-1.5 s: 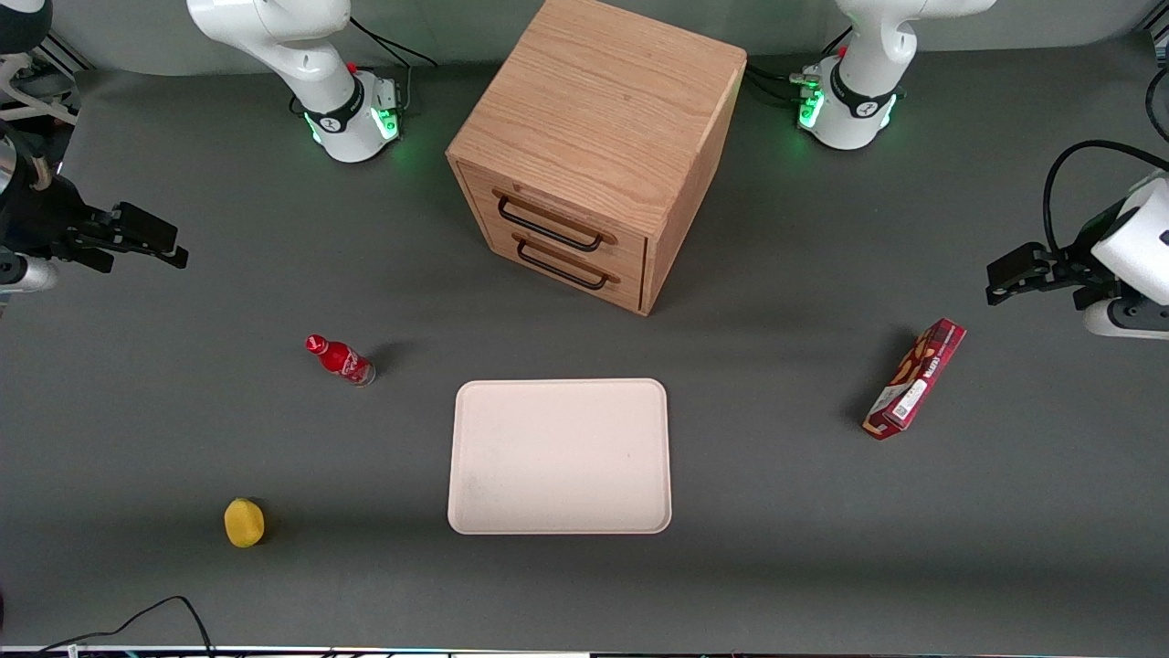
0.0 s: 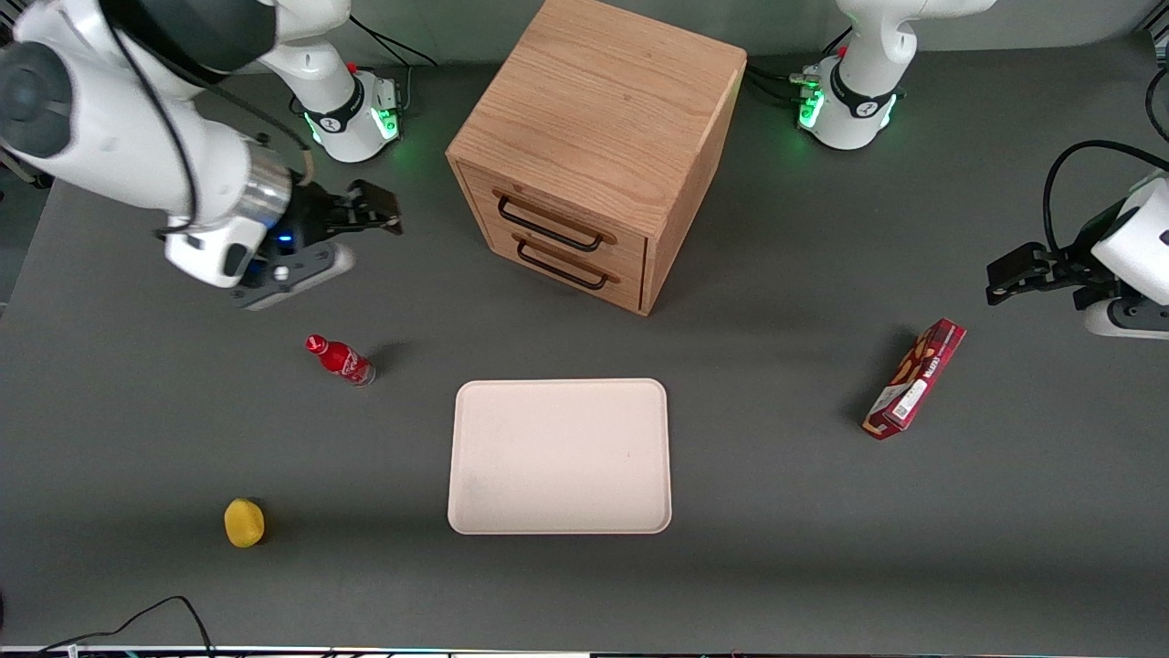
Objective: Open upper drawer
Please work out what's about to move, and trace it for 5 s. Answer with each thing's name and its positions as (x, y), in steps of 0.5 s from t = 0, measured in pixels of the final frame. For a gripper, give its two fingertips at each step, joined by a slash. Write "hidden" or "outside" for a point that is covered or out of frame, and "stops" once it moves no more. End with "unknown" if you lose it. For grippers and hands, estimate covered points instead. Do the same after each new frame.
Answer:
gripper: (338, 257)/(397, 229) (403, 269)/(452, 229) (459, 276)/(502, 230) (488, 287)/(524, 235) (505, 295)/(536, 243) (523, 282)/(552, 230) (523, 277)/(551, 226) (521, 276)/(549, 226) (522, 272)/(549, 223) (523, 276)/(551, 226) (524, 281)/(552, 233)

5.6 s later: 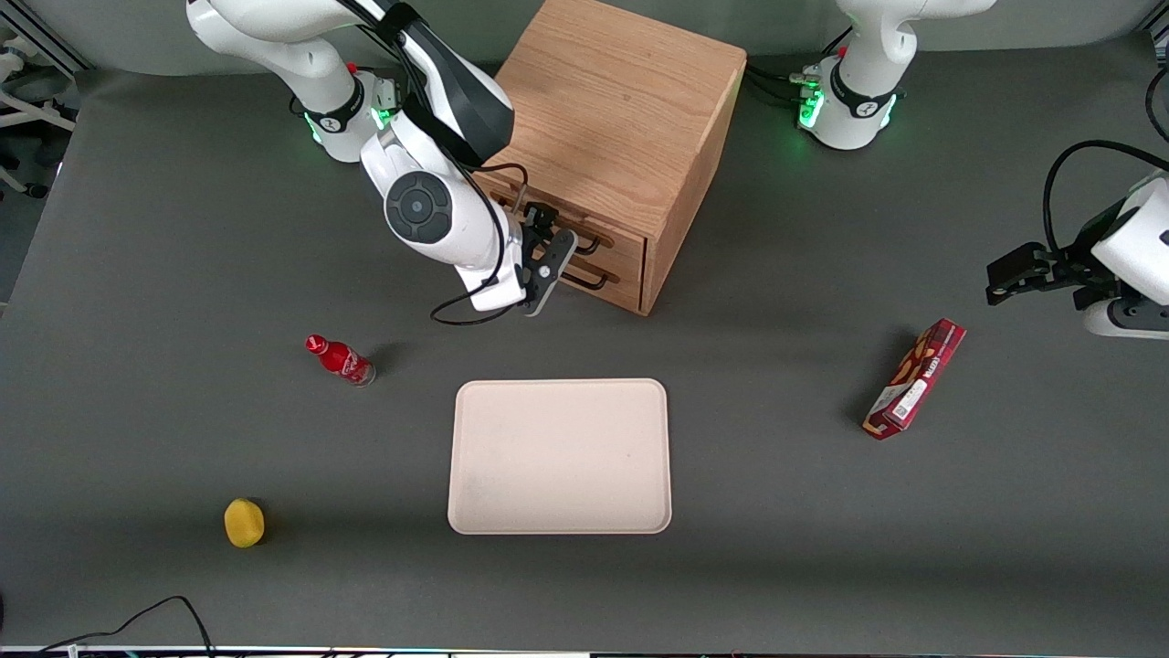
upper wooden drawer: (584, 163) (574, 182) (565, 201) (558, 214) (551, 227) (543, 241) (535, 258) (528, 271) stops
gripper: (522, 285)/(550, 238) (505, 308)/(534, 261) (493, 328)/(523, 280) (492, 342)/(522, 294) (483, 362)/(514, 313) (473, 377)/(504, 328) (458, 388)/(489, 339) (445, 400)/(476, 350) (440, 401)/(471, 350) (434, 406)/(466, 353) (369, 411)/(407, 357)

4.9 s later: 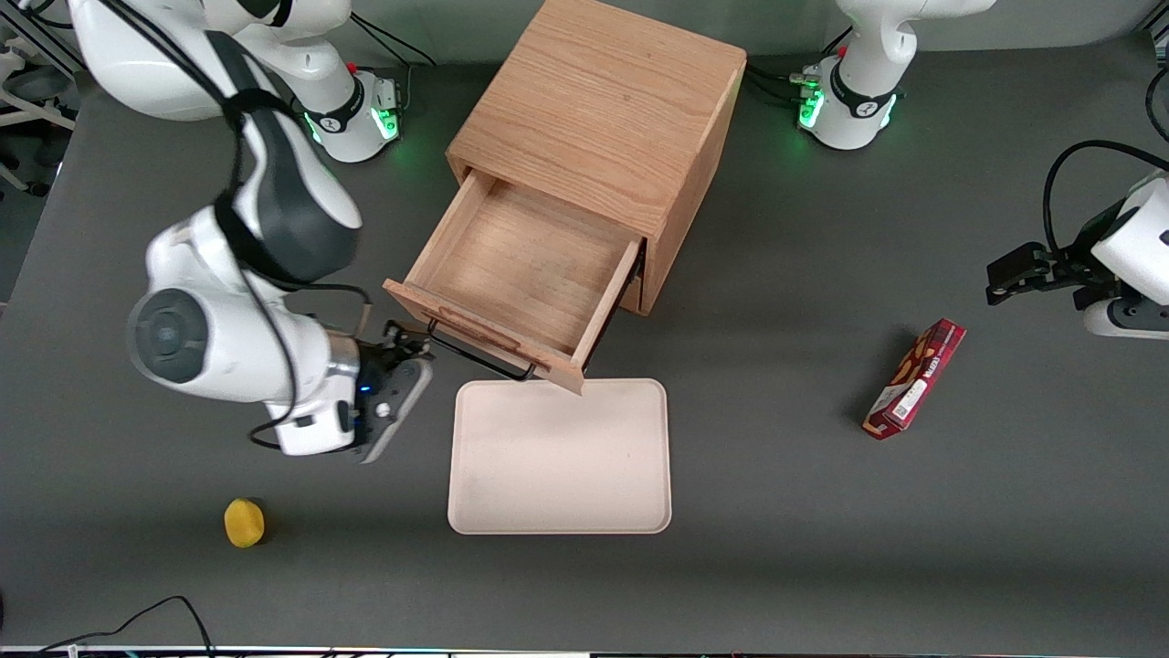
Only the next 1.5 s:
gripper: (389, 412)/(426, 358) (279, 377)/(328, 319) (192, 296)/(257, 259) (151, 219)/(219, 204)

